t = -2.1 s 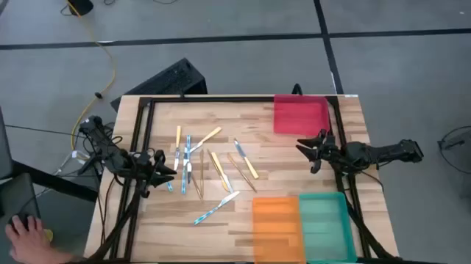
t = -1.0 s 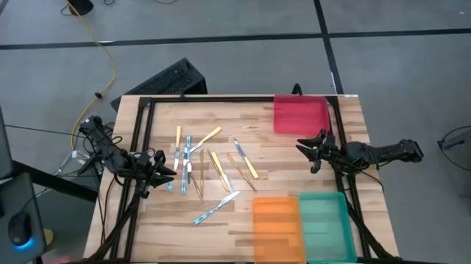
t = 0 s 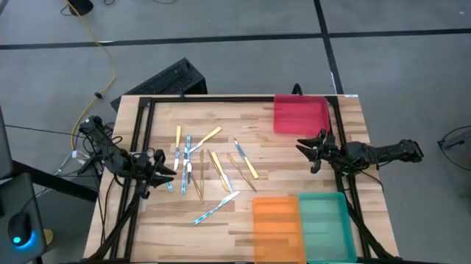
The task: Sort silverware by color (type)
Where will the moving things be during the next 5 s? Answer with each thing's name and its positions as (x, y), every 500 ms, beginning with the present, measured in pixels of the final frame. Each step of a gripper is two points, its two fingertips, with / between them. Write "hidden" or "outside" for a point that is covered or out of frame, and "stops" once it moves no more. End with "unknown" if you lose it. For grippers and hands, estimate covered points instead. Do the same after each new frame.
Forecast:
robot's left gripper: (176, 174)/(175, 178) (177, 165)/(176, 169) (177, 160)/(177, 164) (171, 144)/(173, 147) (161, 131)/(162, 133) (155, 124)/(156, 126) (156, 124)/(157, 127) (156, 125)/(157, 127) (158, 127)/(159, 129) stops
robot's right gripper: (296, 146)/(297, 140) (296, 146)/(297, 140) (296, 146)/(297, 140) (298, 139)/(300, 134) (300, 129)/(302, 124) (266, 131)/(269, 126) (238, 143)/(242, 137) (246, 156)/(251, 152) (247, 163)/(253, 157) stops

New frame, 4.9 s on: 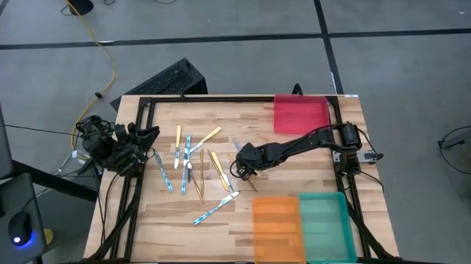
robot's right gripper: (247, 165)/(253, 160) (250, 163)/(254, 160) (251, 162)/(252, 160) (249, 159)/(250, 158) (246, 165)/(251, 159) (246, 160)/(254, 153) (247, 164)/(256, 157) (251, 165)/(259, 159) (256, 163)/(258, 161) (254, 162)/(256, 160) (246, 161)/(248, 159)

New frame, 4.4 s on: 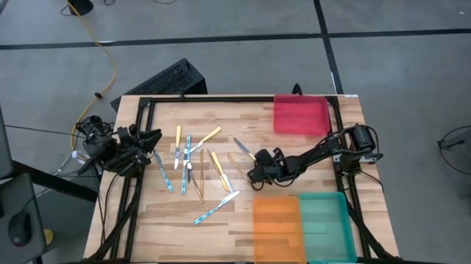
yellow-handled knife: (252, 156) (245, 157) (238, 157) (235, 163) (250, 187) (265, 212) (278, 231) (280, 228) (280, 229) (279, 231) (278, 238)
robot's right gripper: (254, 163)/(257, 161) (248, 161)/(250, 159) (239, 161)/(242, 159) (238, 168)/(241, 165) (256, 199)/(259, 197) (276, 228)/(279, 226) (281, 239)/(284, 237) (283, 234)/(286, 232) (280, 234)/(283, 232) (281, 237)/(285, 234) (281, 238)/(287, 234)

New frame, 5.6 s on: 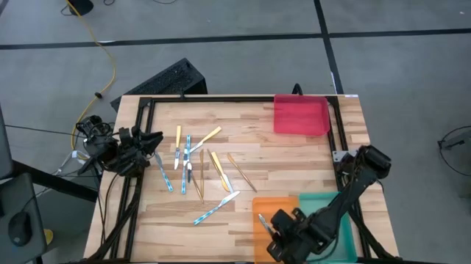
robot's right gripper: (269, 234)/(274, 228) (244, 192)/(247, 185) (242, 177)/(246, 171) (242, 178)/(246, 173) (241, 178)/(245, 173) (241, 174)/(245, 169) (241, 175)/(244, 169) (239, 176)/(243, 171) (242, 171)/(244, 168) (243, 168)/(243, 167) (242, 160)/(242, 160)

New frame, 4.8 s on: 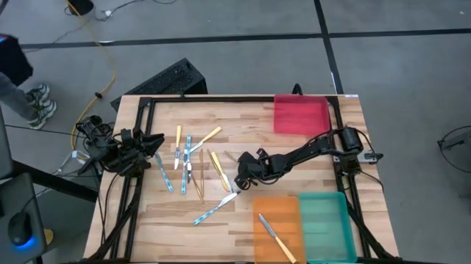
gold knife: (241, 166) (248, 160) (248, 161) (248, 161) (249, 160) (250, 159) (253, 149) (270, 144) (291, 155) (303, 172) (313, 189)
robot's right gripper: (242, 164)/(242, 164) (242, 159)/(242, 159) (244, 165)/(249, 159) (249, 167)/(254, 163) (252, 165)/(252, 165) (251, 160)/(251, 159) (250, 150)/(251, 150) (269, 144)/(270, 144) (291, 156)/(291, 156) (303, 174)/(304, 174) (312, 191)/(313, 191)

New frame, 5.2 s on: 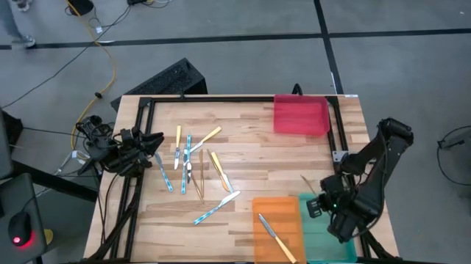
gold knife: (316, 196) (326, 216) (320, 223) (319, 227) (316, 230) stops
robot's right gripper: (319, 198)/(320, 197) (326, 217)/(327, 217) (321, 225)/(322, 224) (320, 229)/(320, 229) (317, 231)/(319, 230) (318, 231)/(320, 230) (317, 232)/(320, 230) (319, 225)/(323, 223) (281, 196)/(284, 193) (227, 191)/(227, 187) (209, 197)/(208, 193)

